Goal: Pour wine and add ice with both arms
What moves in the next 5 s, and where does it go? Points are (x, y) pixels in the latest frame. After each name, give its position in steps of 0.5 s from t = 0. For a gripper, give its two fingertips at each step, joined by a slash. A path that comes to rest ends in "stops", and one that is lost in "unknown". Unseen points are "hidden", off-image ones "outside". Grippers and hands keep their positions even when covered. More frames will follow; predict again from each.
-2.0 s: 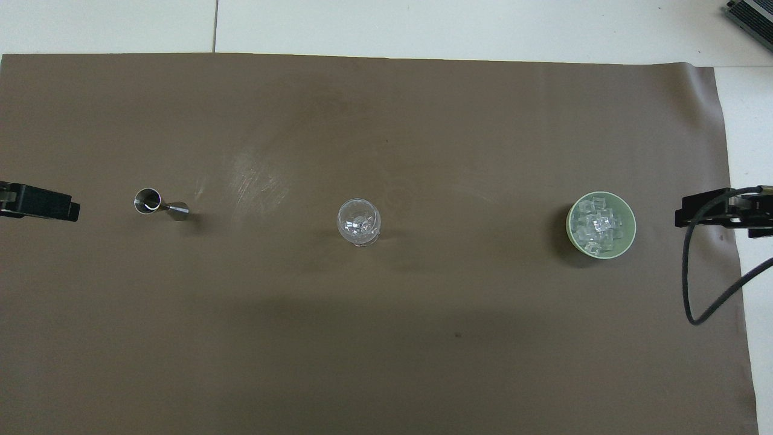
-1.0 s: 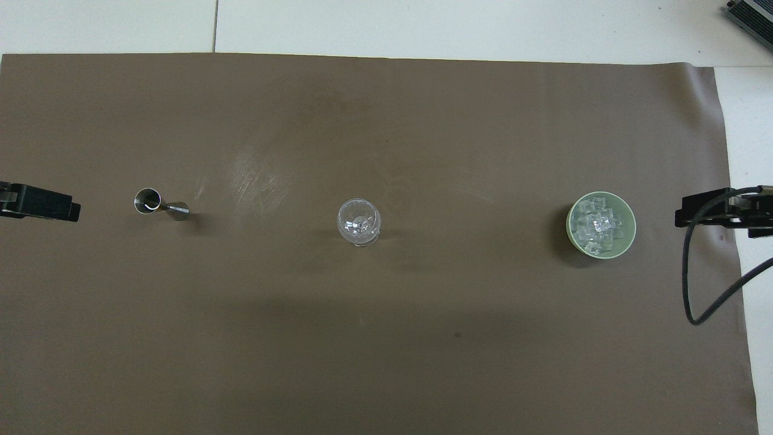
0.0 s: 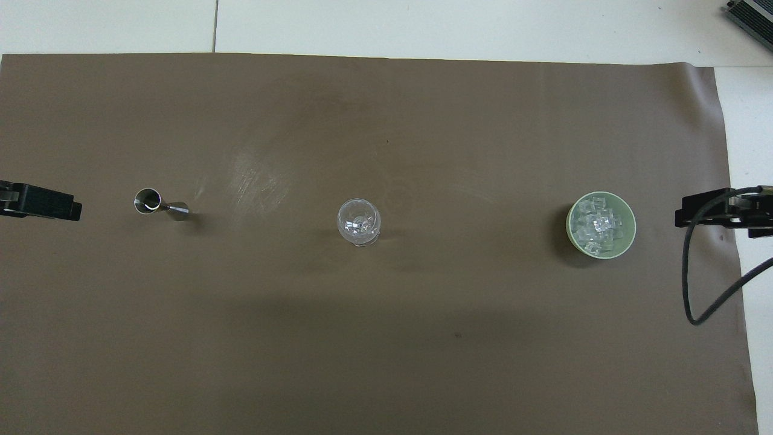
robot's left gripper: (72, 211)/(2, 204) (73, 207)/(3, 201) (72, 205)/(2, 199) (77, 209)/(8, 204) (77, 210)/(9, 205) (75, 210)/(7, 204) (79, 207)/(13, 203) (76, 191)/(14, 193) (115, 178)/(61, 196) (109, 168)/(66, 205) (99, 170)/(71, 217)

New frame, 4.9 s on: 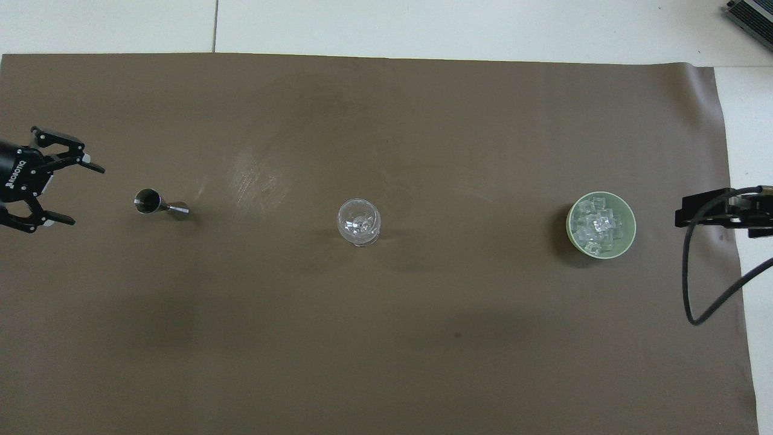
robot's left gripper: (101, 169)/(71, 215) (99, 179)/(82, 227) (116, 193)/(108, 239) (135, 199)/(136, 242) (147, 197)/(153, 239) (153, 196)/(161, 238) (160, 197)/(169, 238) (158, 195)/(169, 236) (156, 192)/(168, 232) (160, 192)/(170, 226) (167, 202)/(169, 211)

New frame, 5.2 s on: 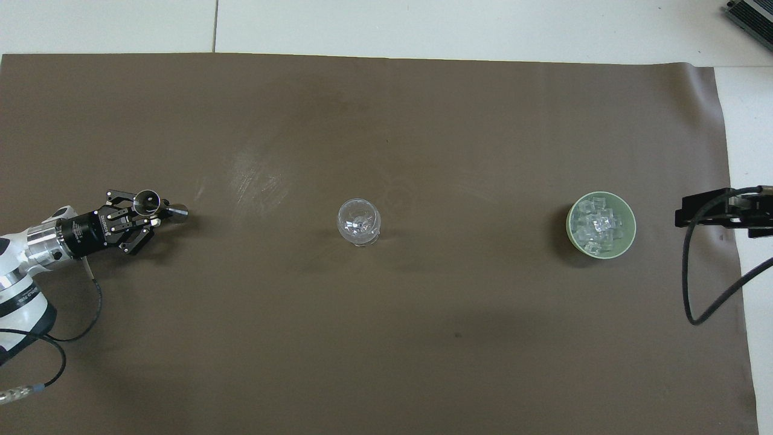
steel jigger: (159, 207) (159, 204) (166, 198) (180, 191) (204, 193) (223, 188) (259, 180) (288, 177) (309, 182) (336, 193) (339, 197)
robot's left gripper: (167, 202)/(169, 211) (166, 199)/(169, 208) (177, 190)/(179, 200) (190, 187)/(191, 197) (212, 188)/(213, 198) (236, 183)/(237, 194) (262, 174)/(263, 186) (291, 171)/(293, 183) (315, 176)/(316, 189) (335, 180)/(335, 192) (334, 184)/(333, 195)

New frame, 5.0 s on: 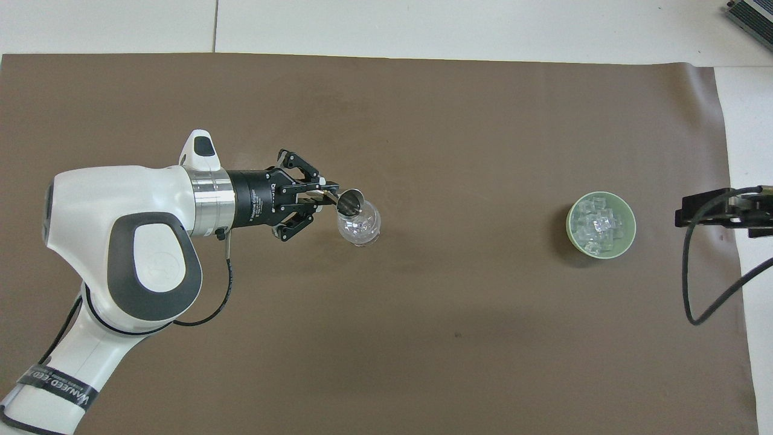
steel jigger: (339, 197) (337, 193) (334, 190) (329, 186) (327, 183) (328, 180) (332, 179) (337, 178) (338, 177) (329, 176) (310, 179)
robot's left gripper: (334, 184)/(333, 195) (331, 178)/(329, 189) (332, 175)/(329, 186) (328, 174)/(323, 183) (330, 171)/(324, 180) (331, 169)/(324, 177) (336, 169)/(327, 175) (344, 168)/(334, 173) (343, 168)/(333, 173) (330, 164)/(321, 170) (310, 165)/(305, 175)

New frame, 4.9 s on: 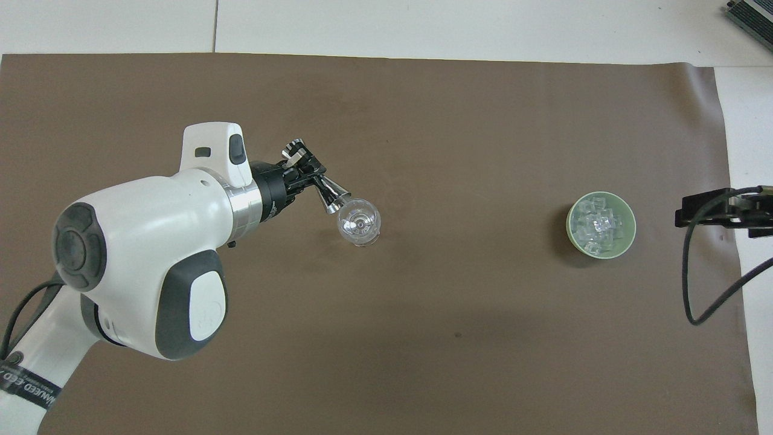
steel jigger: (318, 178) (289, 182) (255, 179) (234, 178) (216, 178) (200, 182) (189, 190) (175, 192) (170, 197) (163, 206) (162, 210)
robot's left gripper: (320, 165)/(314, 174) (283, 165)/(282, 176) (249, 164)/(249, 176) (228, 172)/(230, 183) (220, 176)/(222, 186) (203, 183)/(206, 193) (190, 189)/(193, 198) (178, 191)/(182, 199) (172, 196)/(175, 204) (169, 201)/(172, 209) (158, 189)/(172, 225)
robot's right gripper: (749, 229)/(681, 219) (749, 229)/(680, 219) (714, 208)/(650, 209) (679, 211)/(624, 221) (665, 215)/(619, 234) (643, 211)/(601, 230) (626, 216)/(590, 234) (614, 218)/(590, 230) (609, 221)/(591, 230) stops

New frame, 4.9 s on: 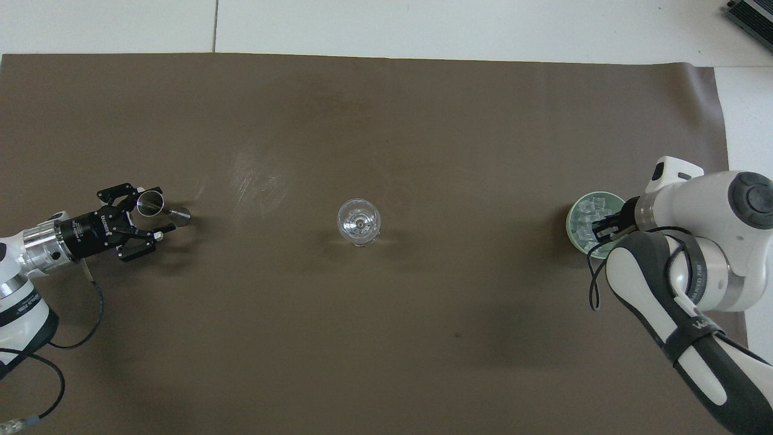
robot's left gripper: (160, 191)/(172, 222) (151, 189)/(166, 228) (143, 201)/(154, 240) (123, 203)/(130, 246) (93, 196)/(92, 246) (94, 184)/(81, 236) (126, 179)/(94, 223) (127, 180)/(78, 206) (107, 173)/(51, 188) (84, 174)/(22, 185) (83, 187)/(20, 198)
robot's right gripper: (605, 221)/(595, 226) (608, 216)/(598, 221) (607, 211)/(596, 214) (561, 205)/(549, 205) (463, 205)/(451, 201) (400, 216)/(388, 210) (378, 215)/(367, 209) (368, 218)/(357, 213) (366, 212)/(355, 207) (357, 218)/(346, 213) (359, 214)/(347, 209)

